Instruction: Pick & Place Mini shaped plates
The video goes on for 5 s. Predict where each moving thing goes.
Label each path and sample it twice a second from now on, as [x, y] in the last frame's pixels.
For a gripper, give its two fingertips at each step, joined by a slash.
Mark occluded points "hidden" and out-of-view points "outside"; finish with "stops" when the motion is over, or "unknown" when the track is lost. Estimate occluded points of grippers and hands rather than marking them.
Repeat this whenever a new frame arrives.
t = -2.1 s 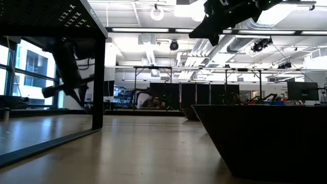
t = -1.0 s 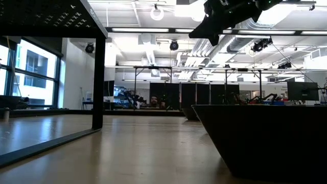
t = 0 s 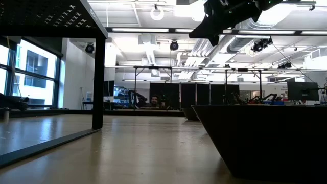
mini black dish: hidden hidden hidden hidden hidden hidden hidden hidden [228, 86] [191, 49] [170, 39]
robot's left gripper: outside outside outside outside [138, 28]/[138, 28] [133, 44]/[133, 44] [130, 53]/[130, 53] [130, 53]/[130, 53] [134, 46]/[134, 46] [154, 41]/[156, 37] [159, 37]/[162, 34]
robot's right gripper: [189, 36]/[189, 36] [189, 36]/[189, 36] [189, 36]/[189, 36] [191, 53]/[191, 53] [219, 65]/[219, 65] [258, 92]/[262, 93] [278, 116]/[287, 117] [275, 118]/[275, 118] [236, 79]/[236, 79] [193, 48]/[193, 48] [176, 39]/[177, 39]

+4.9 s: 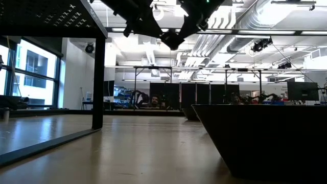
mini black dish: [172, 39] [165, 36] [159, 32] hidden hidden hidden hidden hidden hidden hidden hidden
robot's left gripper: [159, 36]/[162, 34] [161, 34]/[162, 33] [155, 31]/[155, 31] outside outside outside outside outside outside [143, 24]/[143, 24] [140, 30]/[140, 30]
robot's right gripper: [177, 40]/[177, 40] [175, 37]/[175, 37] [179, 29]/[181, 30] [194, 38]/[195, 38] [192, 42]/[192, 42] [192, 42]/[192, 42] [192, 42]/[192, 42] [192, 42]/[192, 42] [198, 36]/[198, 36] [249, 51]/[249, 51] outside/[324, 87]

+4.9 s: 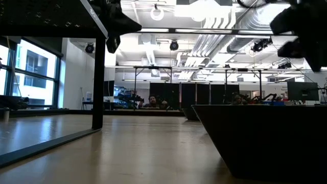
robot's left gripper: [141, 27]/[141, 27] [140, 35]/[140, 35] [140, 35]/[140, 35] [139, 37]/[139, 37] [139, 37]/[139, 37] [139, 37]/[139, 37] [138, 38]/[138, 38] stops
robot's right gripper: outside/[321, 75] outside/[326, 104] [322, 104]/[309, 105] outside [307, 96]/[307, 96] [285, 78]/[281, 80] outside/[322, 118] [319, 106]/[318, 106] [315, 90]/[311, 92] outside/[321, 119] [307, 94]/[307, 94]

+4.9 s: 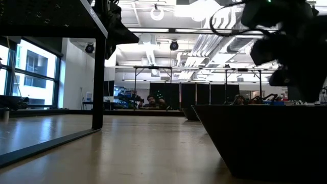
black angular dish: hidden hidden hidden hidden hidden hidden [295, 77] [186, 75] [151, 104] [142, 111] [139, 113]
robot's left gripper: [138, 40]/[138, 40] [138, 40]/[138, 40] [138, 40]/[138, 40] [138, 40]/[138, 40] [138, 40]/[138, 40] [138, 40]/[138, 40] [138, 40]/[138, 40] [138, 41]/[138, 41] [119, 72]/[119, 72] [118, 73]/[118, 73] [125, 82]/[125, 82]
robot's right gripper: [313, 103]/[313, 103] [319, 100]/[313, 103] [315, 124]/[313, 125] [305, 88]/[305, 89] outside/[320, 121] [319, 122]/[317, 123] [291, 77]/[291, 77] [189, 81]/[189, 81] [153, 105]/[153, 105] [151, 90]/[156, 93] [182, 55]/[182, 56]

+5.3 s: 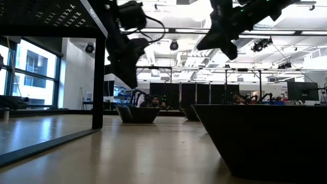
black angular dish: [138, 114] [138, 114] [138, 114] [136, 91] hidden hidden hidden hidden hidden hidden hidden
robot's left gripper: [133, 88]/[135, 87] [139, 103]/[144, 101] [135, 113]/[139, 112] [137, 94]/[137, 94] [117, 5]/[117, 5] outside outside outside outside outside outside
robot's right gripper: [197, 48]/[197, 49] [202, 48]/[202, 48] [202, 47]/[202, 48] [202, 48]/[202, 48] [202, 48]/[202, 48] [202, 47]/[202, 47] [202, 47]/[202, 47] [202, 47]/[202, 47] [202, 47]/[202, 47] [204, 46]/[204, 46] [224, 39]/[224, 39]

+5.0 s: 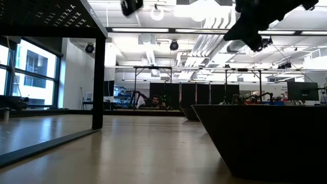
black rounded dish: [197, 114] [197, 114] [197, 114] [195, 114] [194, 114] [192, 114] [191, 114] [192, 113] [193, 101] [184, 64] [178, 36]
robot's left gripper: outside [173, 37]/[173, 37] [176, 26]/[176, 25] [169, 36]/[169, 36] [165, 43]/[167, 39] [165, 43]/[167, 39] [163, 46]/[166, 42] [164, 45]/[166, 41] [164, 45]/[166, 41] [165, 34]/[167, 31] [164, 32]/[172, 26]
robot's right gripper: [224, 39]/[224, 39] [229, 62]/[229, 63] [214, 105]/[220, 108] [210, 105]/[211, 106] [207, 109]/[211, 111] [205, 110]/[206, 110] [205, 96]/[207, 97] [202, 116]/[206, 119] [200, 101]/[200, 101] [195, 64]/[195, 64] [187, 29]/[187, 29]

